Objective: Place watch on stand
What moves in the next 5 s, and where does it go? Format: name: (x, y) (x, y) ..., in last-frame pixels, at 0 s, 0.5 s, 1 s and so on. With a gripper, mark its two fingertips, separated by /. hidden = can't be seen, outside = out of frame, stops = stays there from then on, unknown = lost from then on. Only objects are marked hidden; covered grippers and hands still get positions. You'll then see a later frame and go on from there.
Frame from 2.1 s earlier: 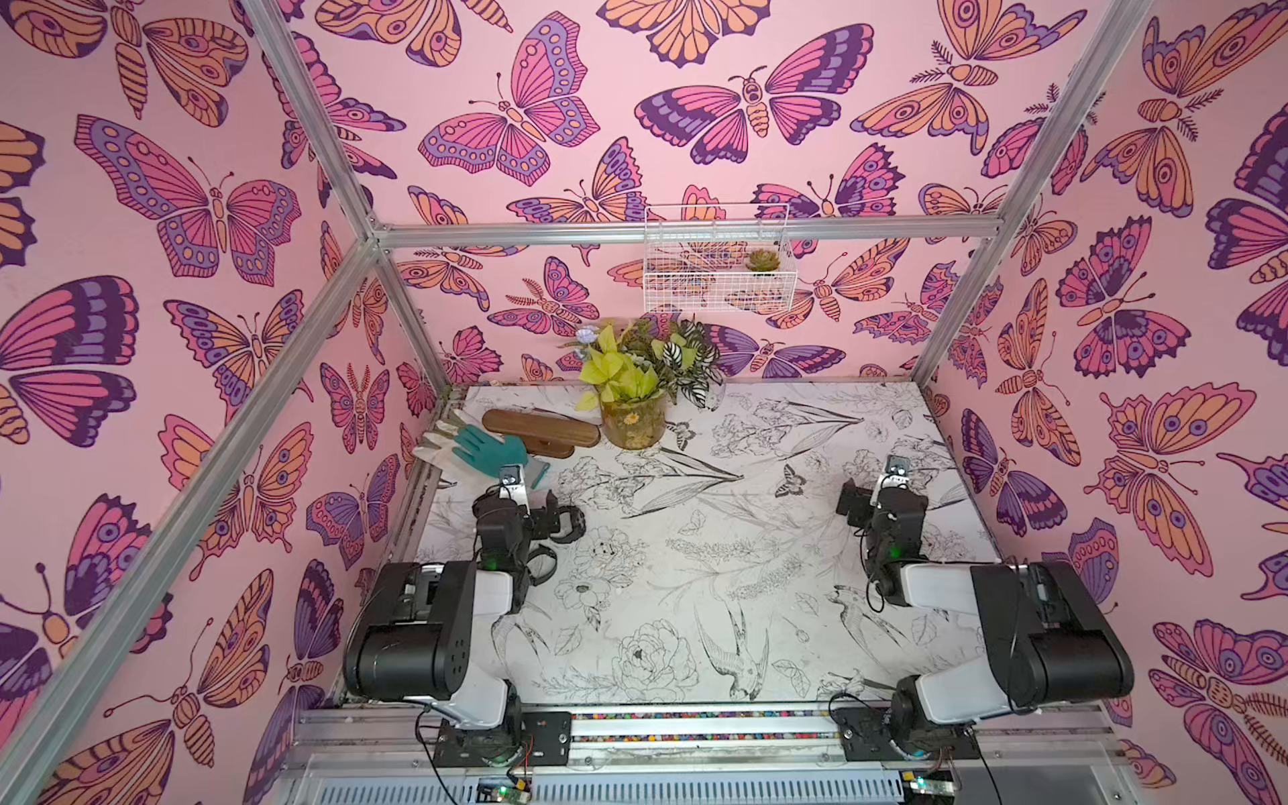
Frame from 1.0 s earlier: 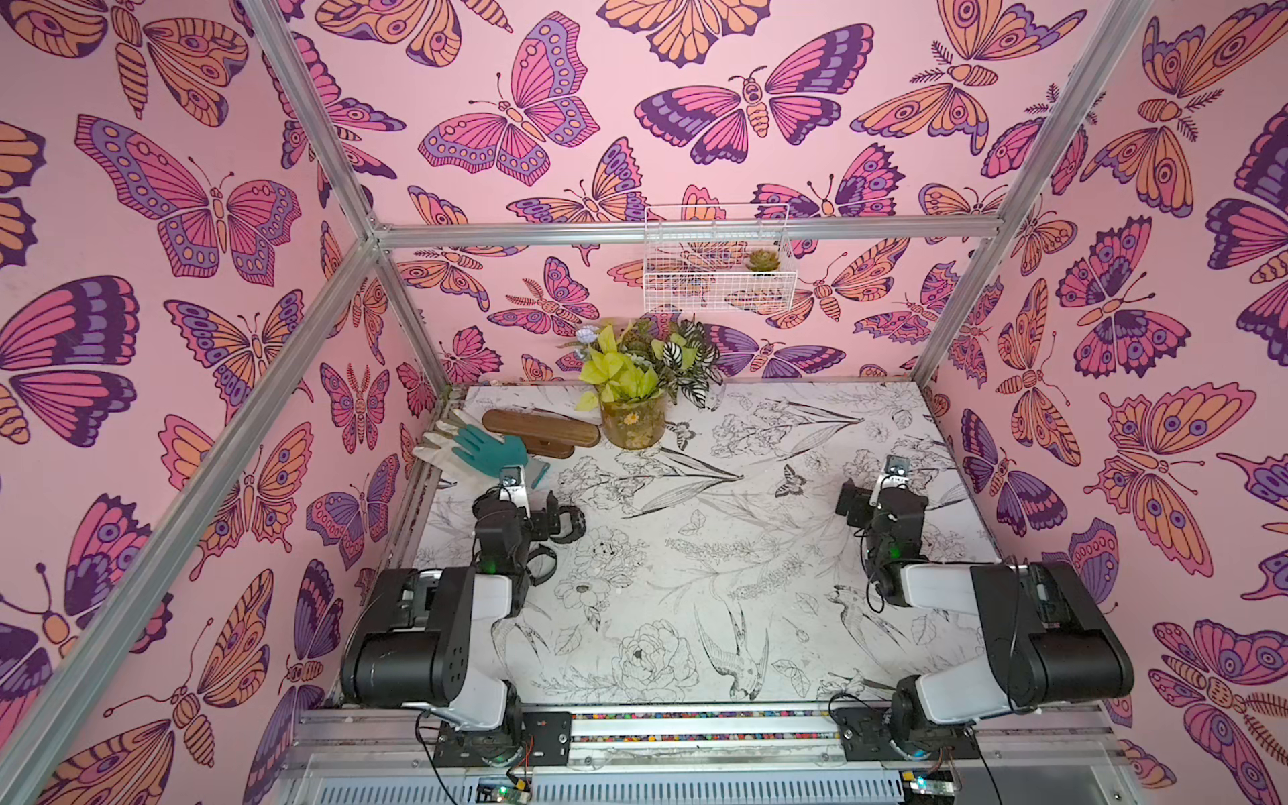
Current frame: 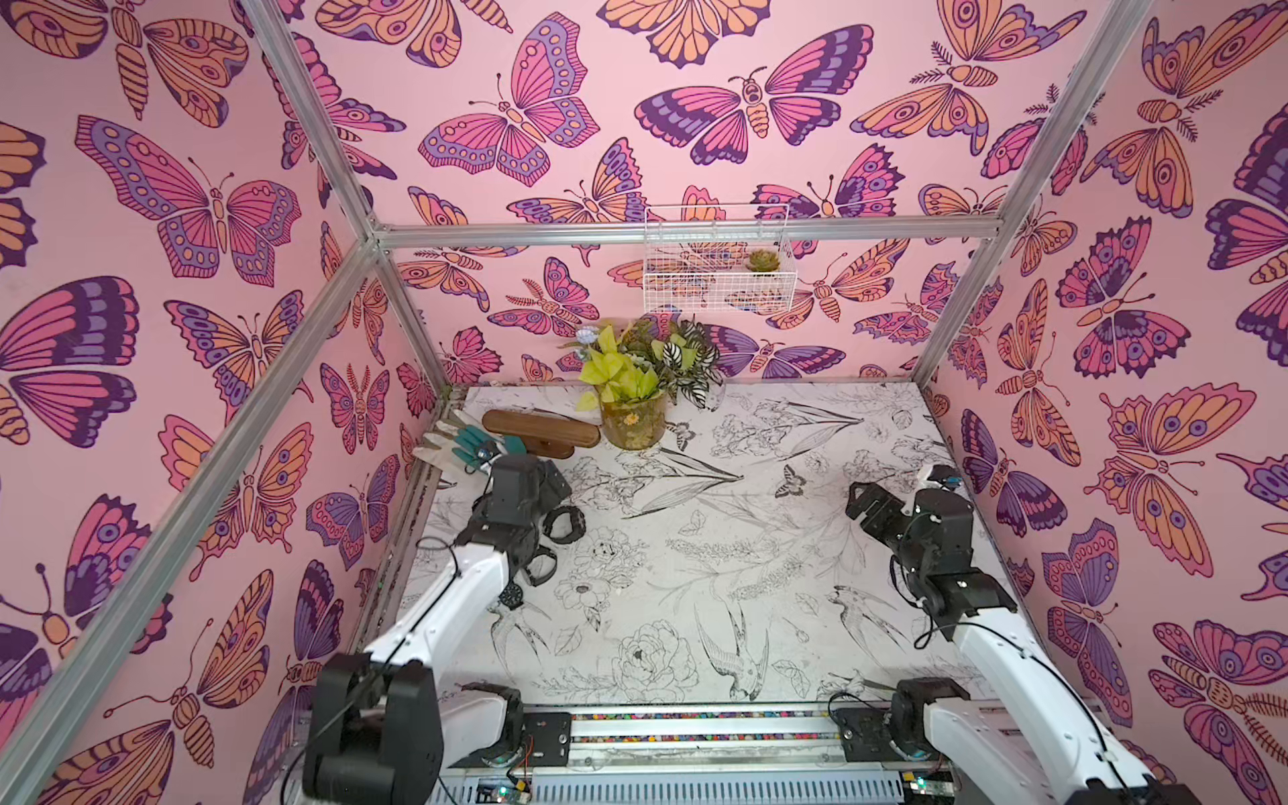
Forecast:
wooden watch stand: (539, 431) (539, 431) (542, 428) (542, 428) (540, 430) (539, 431) (537, 435) (551, 451) (585, 473) (630, 504) (671, 525)
robot's left gripper: (508, 498)/(552, 471) (526, 459)/(563, 429) (531, 449)/(563, 418) (536, 442)/(566, 411) (529, 453)/(560, 420) (535, 447)/(563, 413) (545, 446)/(565, 422) (551, 456)/(567, 438) (590, 481)/(607, 464) (631, 524)/(651, 508) (677, 551)/(703, 537)
robot's right gripper: (856, 486)/(895, 514) (842, 496)/(882, 521) (836, 500)/(876, 524) (833, 501)/(873, 525) (830, 500)/(869, 524) (826, 501)/(866, 525) (827, 501)/(867, 525) (827, 501)/(867, 525) (828, 501)/(867, 524) (824, 509)/(863, 533) (818, 522)/(859, 543)

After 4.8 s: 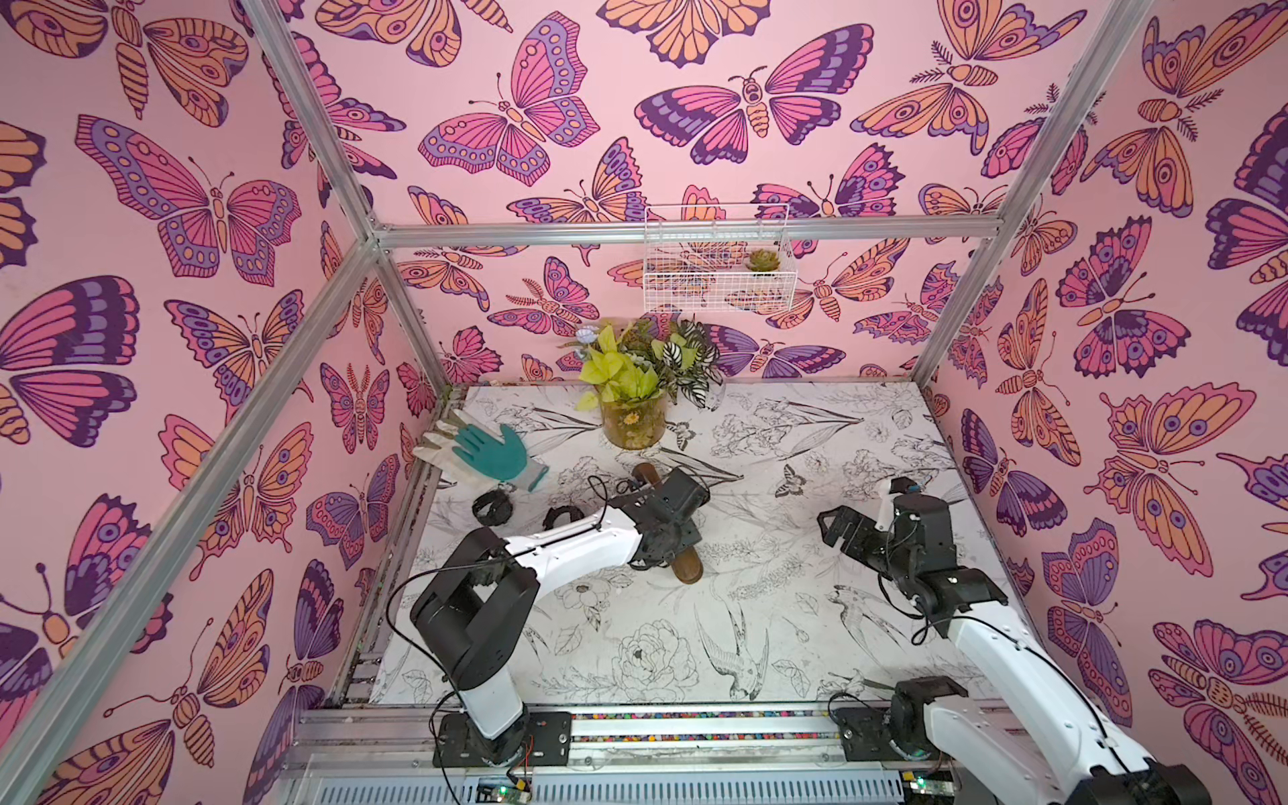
wooden watch stand: (666, 523) (678, 527) (678, 527) (681, 525) (687, 519) (694, 511) stops
chunky black watch: (563, 523) (563, 523) (563, 523) (563, 523) (563, 523) (563, 523) (563, 523) (563, 523) (564, 523) (568, 519) (607, 490)
robot's left gripper: (664, 544)/(688, 530) (673, 551)/(718, 529) (558, 534)/(600, 506) (532, 557)/(573, 527) (535, 558)/(575, 528) (550, 554)/(587, 527) (543, 532)/(575, 513) (561, 514)/(588, 506) (571, 523)/(583, 520) (574, 518)/(582, 516) (609, 489)/(617, 487)
robot's right gripper: (821, 517)/(861, 540) (796, 528)/(840, 542) (688, 544)/(732, 525) (683, 562)/(720, 539) (713, 545)/(750, 523) (727, 529)/(771, 510) (745, 533)/(791, 522) (755, 544)/(801, 535) (755, 544)/(800, 535) (748, 546)/(791, 540) (745, 530)/(787, 525)

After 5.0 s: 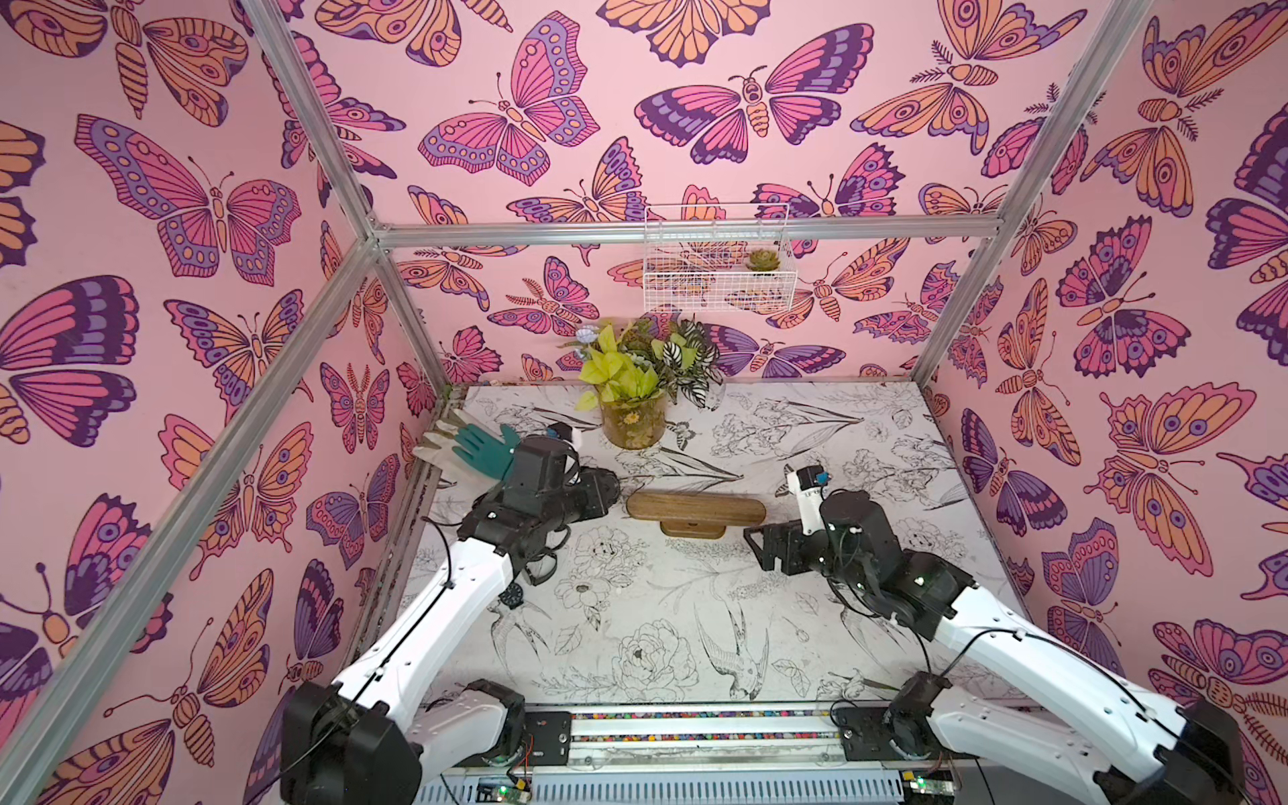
chunky black watch: (602, 489) (673, 505) (713, 512) (726, 513) (735, 522) (743, 525) (742, 523) (739, 523) stops
robot's left gripper: (602, 489)/(610, 487) (677, 507)/(684, 509) (718, 522)/(723, 528) (725, 522)/(729, 528) (731, 533)/(735, 539) (743, 543)/(746, 549) (707, 522)/(729, 550) (700, 532)/(742, 564) (708, 534)/(733, 551) stops
robot's right gripper: (745, 533)/(787, 527) (756, 519)/(790, 520) (738, 524)/(755, 518) (725, 527)/(735, 520) (738, 535)/(746, 523) (728, 533)/(731, 528) (743, 518)/(744, 517) (744, 519)/(746, 518) (731, 527)/(733, 527) stops

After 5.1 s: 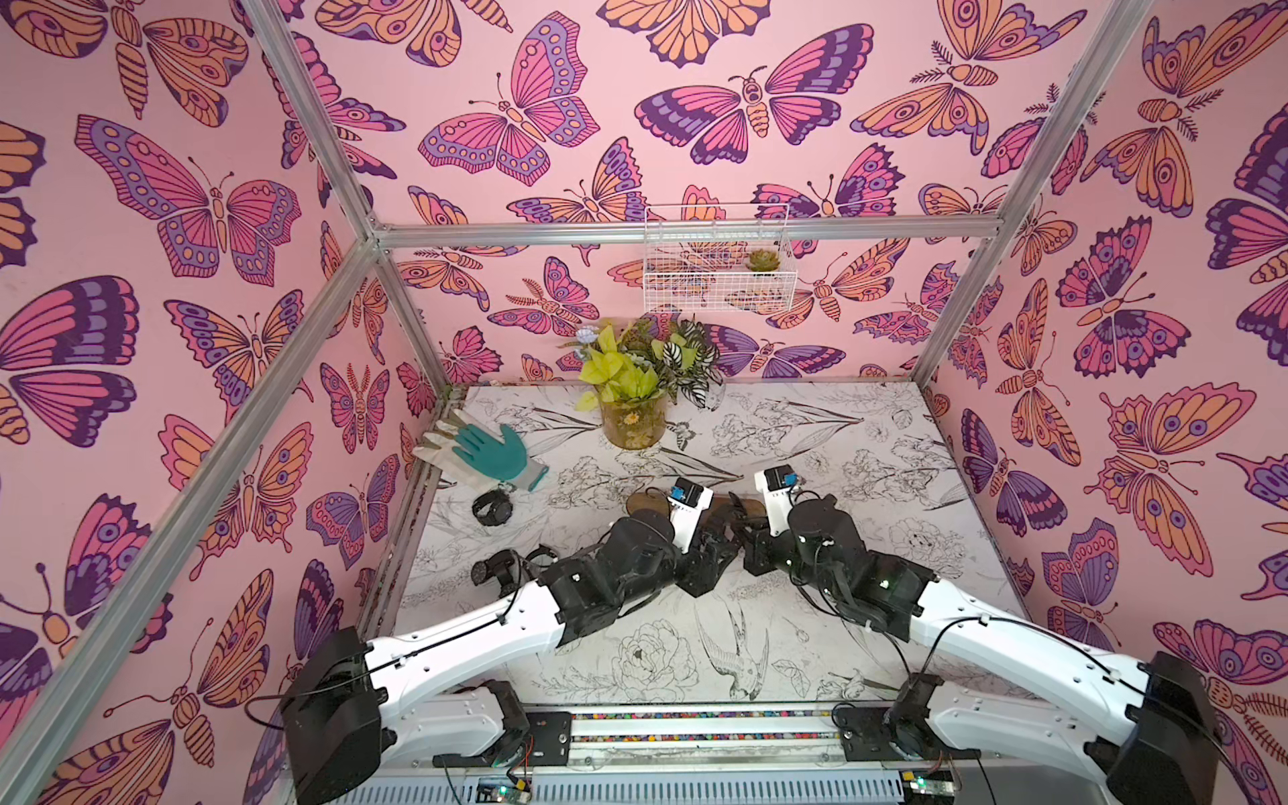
chunky black watch: (728, 523) (648, 499) (598, 499) (606, 498) (617, 500) (631, 503) (639, 507) (644, 507) (652, 508) (663, 511) (666, 509)
robot's left gripper: (710, 534)/(735, 548) (634, 510)/(662, 514) (585, 509)/(614, 510) (594, 502)/(621, 504) (607, 505)/(633, 508) (621, 509)/(647, 512) (631, 513)/(657, 518) (632, 514)/(661, 521) (641, 508)/(672, 515) (658, 504)/(675, 508) (668, 494)/(682, 497)
robot's right gripper: (731, 523)/(734, 522) (754, 536)/(788, 528) (784, 537)/(826, 533) (781, 540)/(822, 541) (757, 512)/(796, 517) (740, 510)/(774, 514) (736, 512)/(764, 515) stops

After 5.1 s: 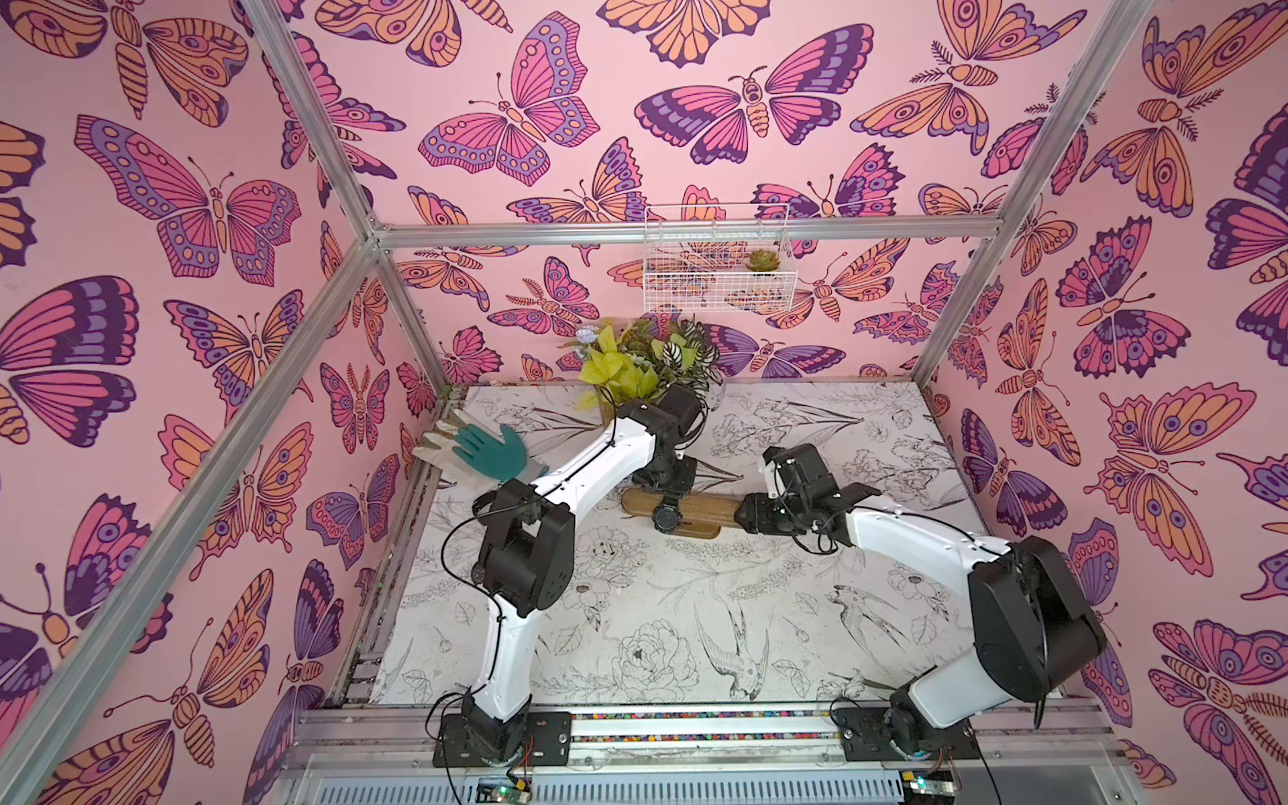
robot's left gripper: (669, 493)/(682, 495) (642, 501)/(682, 512) (648, 513)/(687, 526) (661, 511)/(685, 520) (669, 495)/(692, 503) (658, 486)/(693, 498) (510, 501)/(557, 489) (490, 494)/(538, 479) (496, 500)/(543, 489) (497, 514)/(528, 506) (509, 517)/(531, 512)
robot's right gripper: (735, 516)/(758, 518) (734, 516)/(758, 518) (734, 516)/(757, 518) (734, 516)/(757, 518) (734, 516)/(757, 518) (733, 516)/(758, 518) (753, 513)/(788, 513) (768, 540)/(803, 539) stops

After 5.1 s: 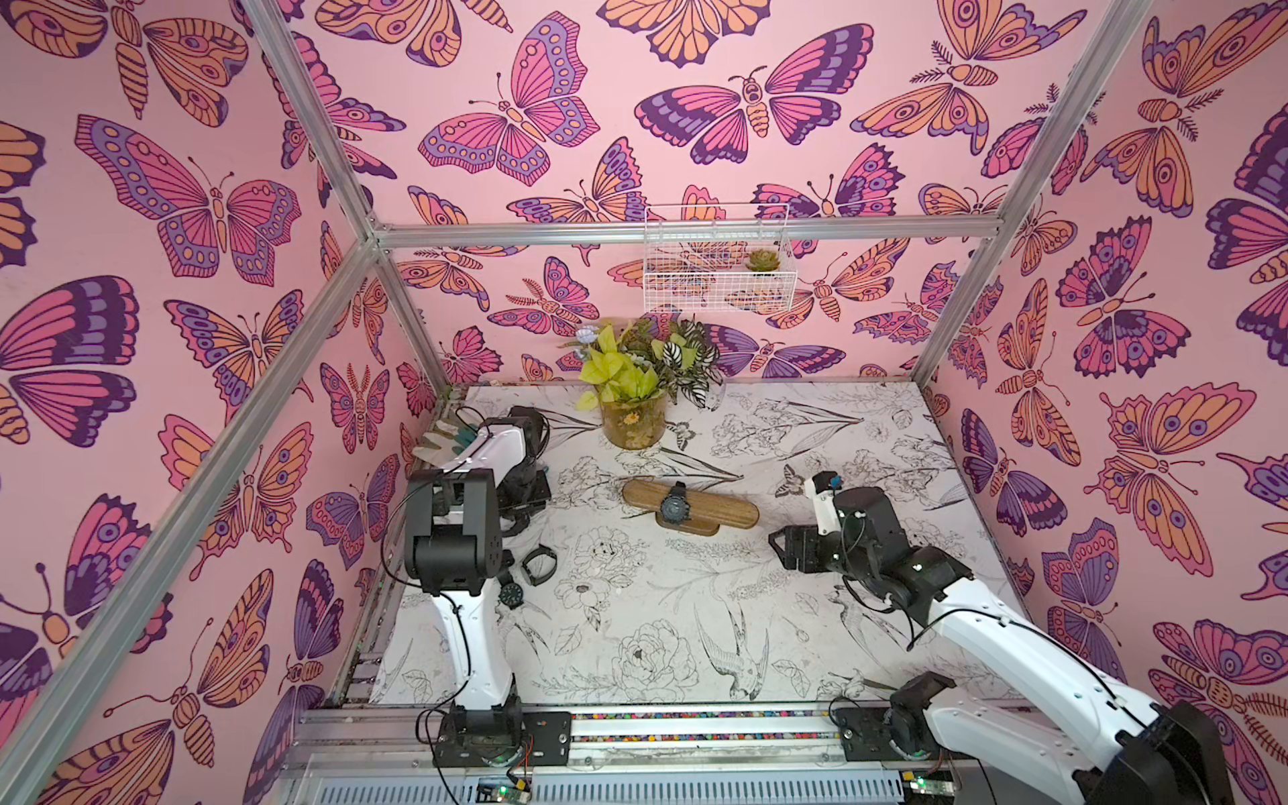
slim black watch: (511, 517) (527, 511) (601, 485) (670, 481) (708, 489) (722, 497) (740, 502) (744, 510) (742, 517) stops
robot's left gripper: (515, 519)/(532, 515) (538, 514)/(547, 513) (614, 468)/(622, 466) (689, 468)/(695, 468) (726, 493)/(728, 494) (737, 500)/(739, 501) (724, 506)/(734, 512) (706, 518)/(738, 530) (709, 522)/(743, 535) (716, 525)/(741, 533) (720, 525)/(743, 532)
robot's right gripper: (769, 539)/(805, 538) (769, 539)/(804, 539) (767, 525)/(799, 527) (743, 503)/(766, 507) (721, 483)/(732, 487) (711, 496)/(715, 497) (735, 499)/(736, 499) (759, 501)/(762, 500) (749, 507)/(751, 506) stops

